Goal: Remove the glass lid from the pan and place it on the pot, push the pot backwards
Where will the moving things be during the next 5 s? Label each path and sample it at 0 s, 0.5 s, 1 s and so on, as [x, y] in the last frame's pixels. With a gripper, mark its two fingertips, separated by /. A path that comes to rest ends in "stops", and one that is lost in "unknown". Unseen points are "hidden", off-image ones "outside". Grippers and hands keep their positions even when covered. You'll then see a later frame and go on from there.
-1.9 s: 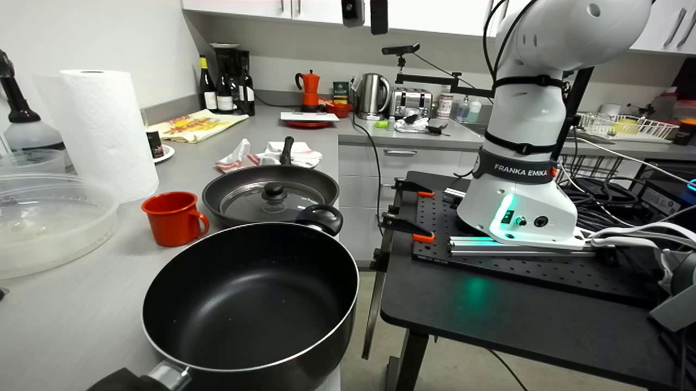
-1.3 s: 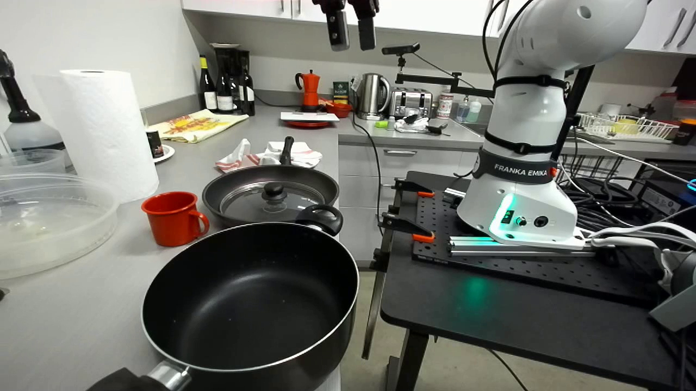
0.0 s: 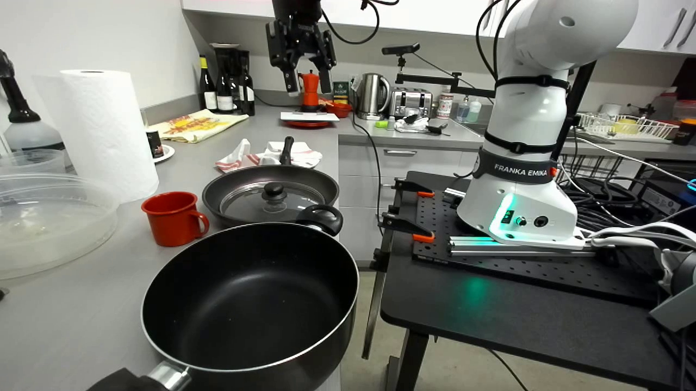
gripper: [326, 94]/[297, 98] [315, 112]/[288, 120] [307, 126]/[281, 137] [297, 138]/[270, 150] [291, 148]/[263, 161] [288, 159]/[262, 173] [286, 168]/[260, 182] [286, 177]/[259, 191] [284, 184]/[260, 195] stops

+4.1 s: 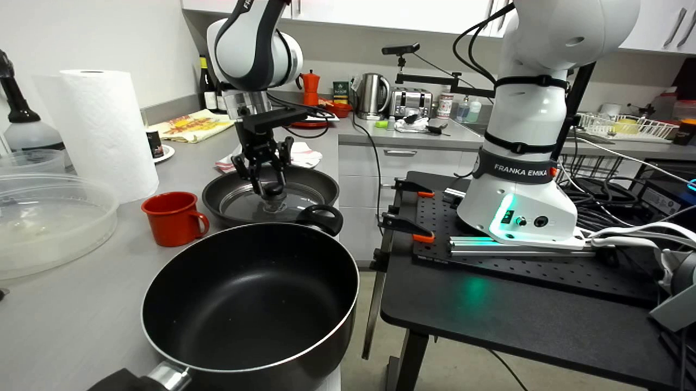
glass lid with black knob: [273, 204] [272, 204] [274, 203] [283, 200] [276, 183] [267, 163] [269, 143] [273, 141] [273, 156] [273, 170] [272, 186]
gripper: [282, 186]/[262, 195] [280, 187]/[265, 194] [282, 187]/[266, 194] [293, 183]/[278, 190] [289, 171]/[273, 177] [277, 143]/[260, 149] [282, 119]/[264, 125] [284, 114]/[266, 124] [283, 123]/[266, 136] [282, 133]/[268, 148] [283, 148]/[270, 166]

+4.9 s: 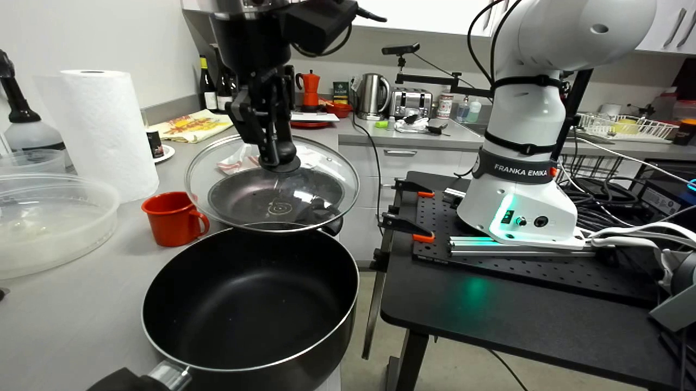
glass lid with black knob: [273, 182] [265, 207] [258, 231] [257, 255] [257, 269] [252, 279] [250, 284] [254, 285] [254, 286] stops
gripper: [283, 146]/[270, 163] [276, 165]/[267, 185] [267, 185]/[259, 208] [265, 204]/[258, 228] [266, 214]/[259, 239] [259, 223]/[252, 249] [259, 225]/[252, 251] [264, 229]/[257, 254] stops

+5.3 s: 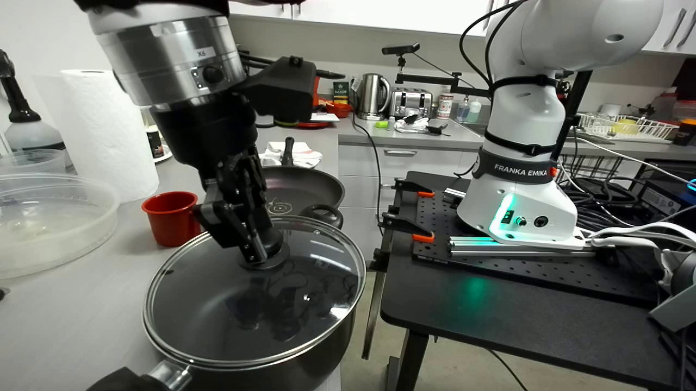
gripper: [264, 233]/[257, 259] [254, 214]/[237, 262] [252, 213]/[234, 261] [264, 210]/[249, 258] [299, 213]/[290, 260] [319, 224]/[315, 272] [334, 234]/[331, 283] [339, 239]/[337, 287] [333, 243]/[331, 290] [336, 250]/[333, 297] [335, 250]/[333, 297]

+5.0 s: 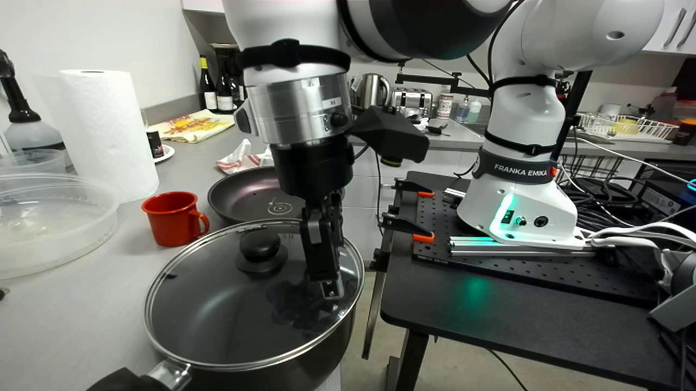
glass lid with black knob: [254, 293] [254, 293] [254, 293] [254, 293] [254, 293] [254, 293] [254, 293] [248, 293] [241, 291] stops
large black pot: [250, 307] [250, 307] [250, 307] [250, 307] [250, 307] [250, 307] [250, 307] [245, 307] [238, 305] stops
gripper: [335, 250]/[333, 297] [342, 256]/[336, 303] [360, 263]/[356, 313] [376, 272]/[374, 326] [381, 276]/[376, 331] [373, 274]/[360, 326] [373, 277]/[357, 327] [368, 276]/[350, 325] [361, 274]/[341, 322] [369, 276]/[354, 324] [382, 279]/[372, 330]

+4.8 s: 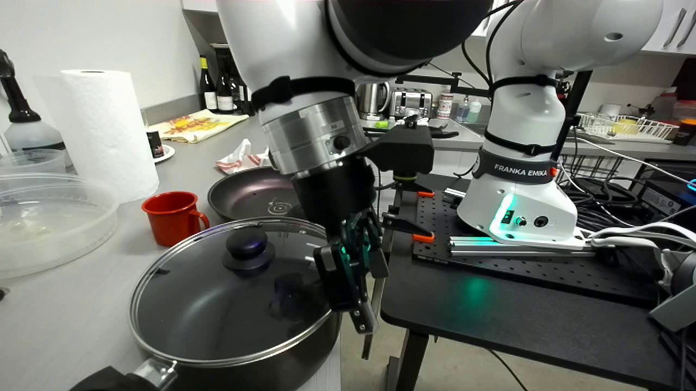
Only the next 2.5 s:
glass lid with black knob: [240, 290] [233, 289] [212, 285] stops
large black pot: [237, 305] [230, 304] [210, 301] stops
gripper: [380, 279]/[369, 330] [358, 273]/[342, 320] [330, 268]/[310, 311] [330, 267]/[310, 310] [350, 257]/[332, 300] [341, 223]/[328, 260]

